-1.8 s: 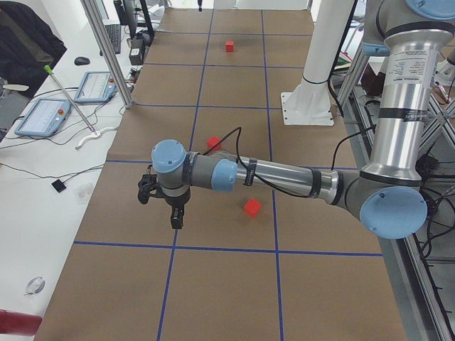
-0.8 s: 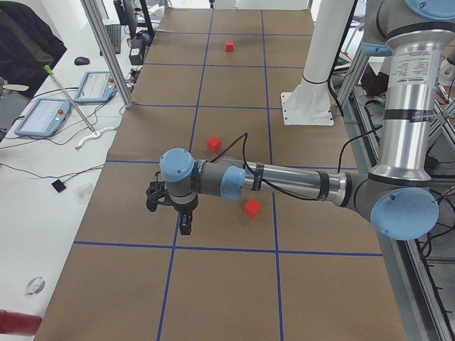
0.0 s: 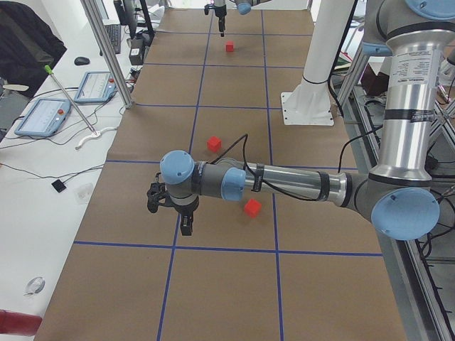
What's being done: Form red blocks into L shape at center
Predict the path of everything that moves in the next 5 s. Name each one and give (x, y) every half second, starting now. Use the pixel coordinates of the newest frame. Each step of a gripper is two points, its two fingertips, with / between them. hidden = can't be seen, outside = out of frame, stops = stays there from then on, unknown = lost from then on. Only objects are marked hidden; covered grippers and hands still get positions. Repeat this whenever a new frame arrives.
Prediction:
red block: (230, 46) (230, 46) (230, 46) (229, 46) (229, 47) (226, 67) (223, 90) (225, 95) (229, 100) (233, 104) (233, 104)
robot's left gripper: (189, 231)/(192, 206) (189, 230)/(191, 206) (189, 230)/(191, 205) (188, 229)/(191, 205) (188, 227)/(191, 203) (186, 226)/(189, 201) (184, 224)/(188, 200) stops
robot's right gripper: (223, 37)/(224, 31) (225, 45)/(226, 38) (226, 47)/(227, 40) (229, 48)/(229, 41) (230, 48)/(230, 44) (223, 69)/(224, 65) (222, 93)/(224, 88) (228, 101)/(230, 96) (232, 105)/(234, 100) stops

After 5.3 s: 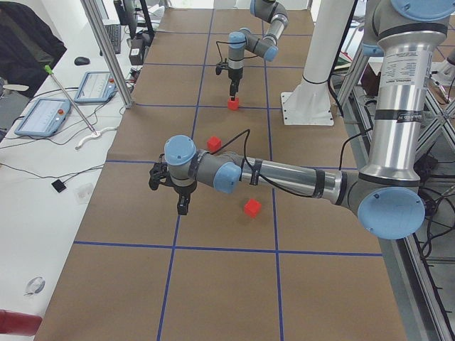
red block: (214, 144) (214, 144) (214, 144) (214, 144) (214, 144) (213, 144) (213, 130) (213, 113) (215, 107) (218, 102) (220, 99)
robot's left gripper: (185, 211)/(190, 189) (194, 177)/(190, 158) (205, 155)/(196, 140) (215, 150)/(203, 138) (219, 147)/(207, 137) (217, 148)/(206, 138) (214, 139)/(207, 134) (211, 116)/(209, 109) (212, 105)/(213, 99) (216, 101)/(217, 95) (219, 102)/(220, 96)
robot's right gripper: (233, 101)/(236, 93) (228, 82)/(232, 76) (225, 69)/(228, 62) (224, 66)/(226, 59) (224, 65)/(226, 58) (224, 65)/(226, 58) (222, 63)/(224, 56) (219, 55)/(220, 48) (217, 53)/(218, 46) stops

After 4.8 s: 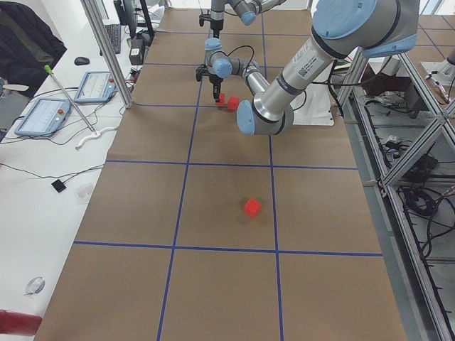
red block: (220, 99) (221, 99) (222, 99) (223, 99) (225, 99) (226, 101) (228, 103) (229, 104) hidden hidden hidden
robot's left gripper: (218, 102)/(219, 96) (219, 102)/(220, 96) (220, 102)/(221, 96) (221, 102)/(222, 96) (223, 102)/(223, 96) (226, 106)/(226, 100) (228, 106)/(228, 100) (228, 106)/(228, 100) (227, 106)/(228, 97) (225, 110)/(226, 98) (225, 142)/(229, 129)

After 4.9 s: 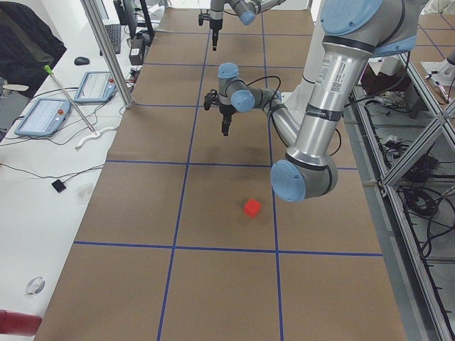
red block: (252, 207) (252, 207) (252, 207) (252, 207) (252, 207) (252, 207) (250, 204) (246, 196) (243, 189) (239, 173) (236, 148)
robot's left gripper: (226, 135)/(229, 122) (220, 172)/(228, 158) (223, 198)/(233, 183) (227, 210)/(236, 194) (233, 208)/(243, 192) (238, 210)/(249, 194) (242, 213)/(252, 197) (245, 214)/(254, 198) (244, 206)/(250, 197) (232, 173)/(233, 163) (235, 138)/(229, 132)

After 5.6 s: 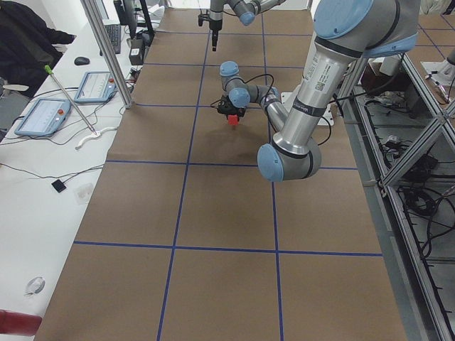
red block: (232, 119) (230, 116) (227, 112) (226, 109) (227, 110) stops
robot's left gripper: (238, 121)/(229, 120) (232, 113)/(223, 113) (231, 110)/(222, 111) (230, 110)/(221, 110) (232, 110)/(223, 110) (234, 110)/(224, 111) (234, 110)/(225, 111) (235, 110)/(225, 110) (236, 110)/(225, 110) (238, 108)/(223, 108) (240, 110)/(224, 110)

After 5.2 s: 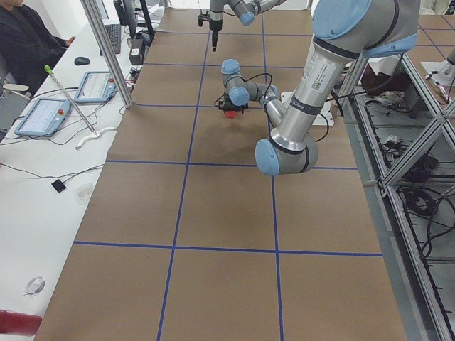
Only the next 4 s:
robot's left gripper: (242, 113)/(226, 113) (248, 114)/(232, 114) (250, 113)/(234, 114) (251, 113)/(235, 113) (251, 115)/(235, 114) (250, 129)/(235, 122) (230, 145)/(221, 132) (207, 170)/(204, 153) (184, 209)/(190, 189)
robot's right gripper: (214, 52)/(215, 44) (214, 52)/(215, 44) (215, 52)/(215, 44) (215, 52)/(215, 44) (214, 51)/(215, 44) (212, 48)/(213, 41) (206, 37)/(207, 30) (200, 25)/(200, 17) (200, 21)/(198, 14)

